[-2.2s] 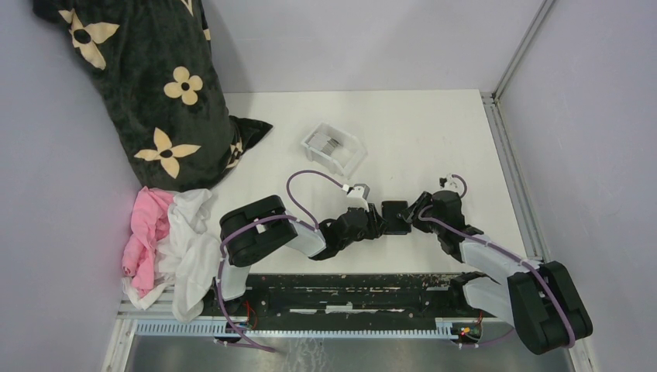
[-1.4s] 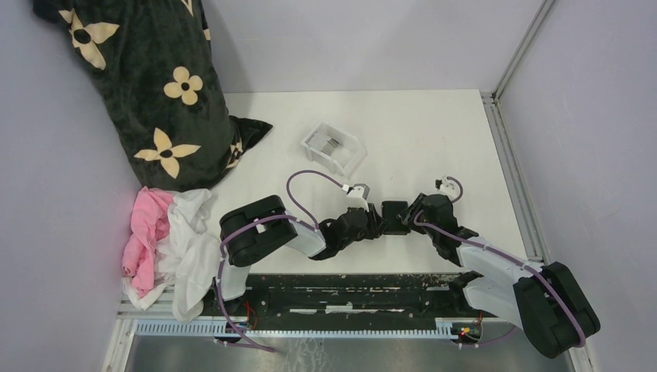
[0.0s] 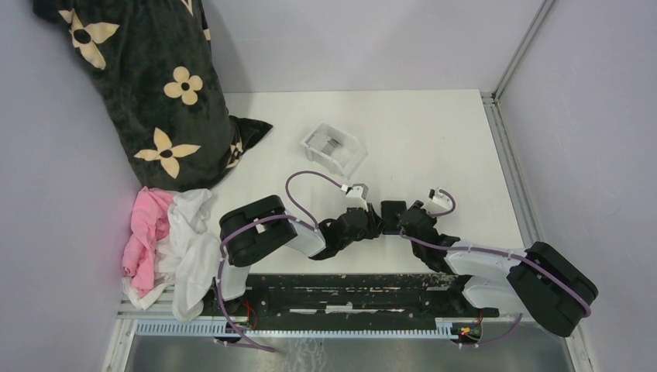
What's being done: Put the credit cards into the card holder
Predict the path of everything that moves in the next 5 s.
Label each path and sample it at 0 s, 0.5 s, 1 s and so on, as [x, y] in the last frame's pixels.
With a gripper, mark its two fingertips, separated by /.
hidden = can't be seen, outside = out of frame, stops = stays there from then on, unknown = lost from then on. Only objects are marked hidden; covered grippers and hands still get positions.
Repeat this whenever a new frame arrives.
black card holder: [394, 218] [394, 218] [394, 218] [396, 219] [396, 220] [396, 220] [396, 220] [396, 224] [399, 233] [397, 234] [393, 234]
robot's left gripper: [383, 223]/[385, 223] [384, 223]/[385, 223] [384, 223]/[385, 223] [384, 223]/[385, 223] [384, 223]/[385, 223] [384, 223]/[385, 223] [384, 223]/[385, 223] [383, 225]/[385, 225] [386, 237]/[387, 237] [385, 236]/[386, 236] [379, 237]/[379, 237]
robot's right gripper: [402, 215]/[407, 217] [401, 216]/[407, 218] [400, 213]/[406, 215] [398, 220]/[408, 222] [398, 224]/[408, 226] [395, 225]/[407, 230] [403, 226]/[414, 231] [405, 226]/[417, 231] [399, 217]/[411, 218] [402, 228]/[413, 228] [402, 227]/[413, 226]

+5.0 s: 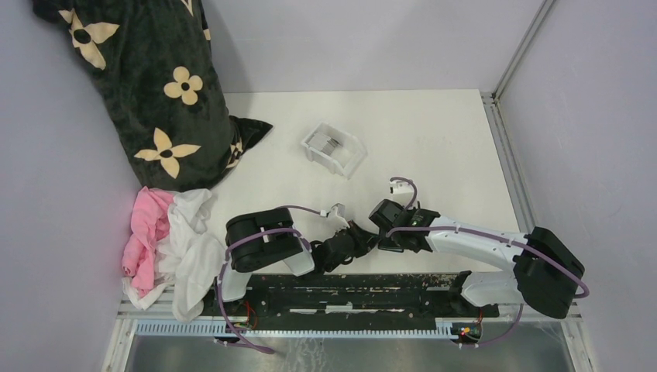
robot's right gripper: [402, 227]/[413, 226] [394, 227]/[405, 225] [397, 230]/[406, 228] [399, 230]/[405, 229] [403, 230]/[403, 230] [400, 228]/[400, 228] [394, 227]/[394, 227] stops

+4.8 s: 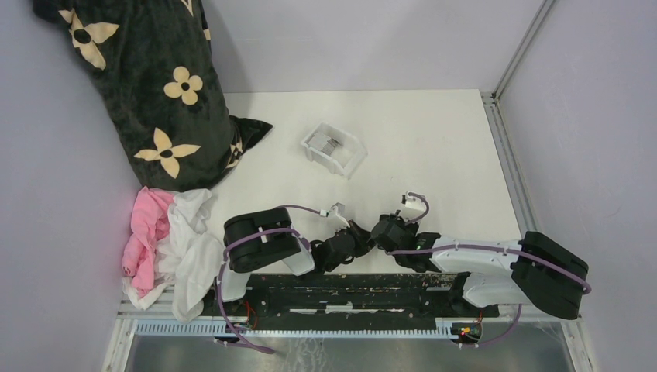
robot's right gripper: [393, 228]/[393, 228] [392, 228]/[392, 228] [385, 230]/[393, 231] [397, 221]/[404, 223] [417, 237]/[422, 240] [417, 232]/[425, 237] [404, 229]/[410, 234] stops

